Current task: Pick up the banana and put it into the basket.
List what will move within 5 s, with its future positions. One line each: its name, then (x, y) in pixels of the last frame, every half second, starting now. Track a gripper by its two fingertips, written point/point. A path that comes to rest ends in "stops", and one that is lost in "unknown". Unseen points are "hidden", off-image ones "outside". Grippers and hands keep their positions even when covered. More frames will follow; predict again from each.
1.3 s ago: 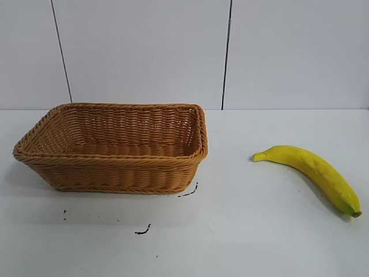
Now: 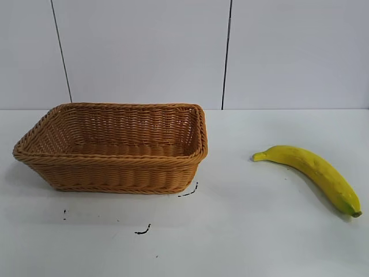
yellow banana: (316, 172) (316, 172) (316, 172) (316, 172) (314, 172) (318, 135) (301, 82) (237, 58) (161, 69) (113, 100) (113, 134)
robot's right gripper: outside (367, 107)/outside (317, 131)/(349, 127) (296, 166)/(325, 161) (305, 177)/(318, 175) (315, 146)/(328, 144) (302, 86)/(315, 85) (217, 54)/(230, 53) (125, 76)/(135, 70) (113, 109)/(122, 101) (109, 124)/(119, 116)

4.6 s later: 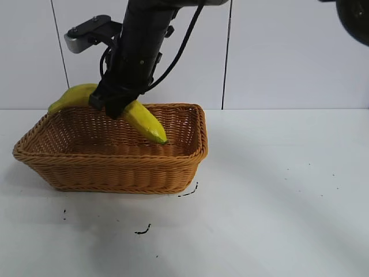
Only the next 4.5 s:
yellow banana: (114, 109) (113, 138) (117, 148) stops
robot's right gripper: (113, 114)/(121, 107) (107, 125)/(121, 114) (114, 97)/(144, 89) (195, 80)/(223, 79) (279, 77)/(308, 78) (301, 71)/(334, 73) outside outside outside outside

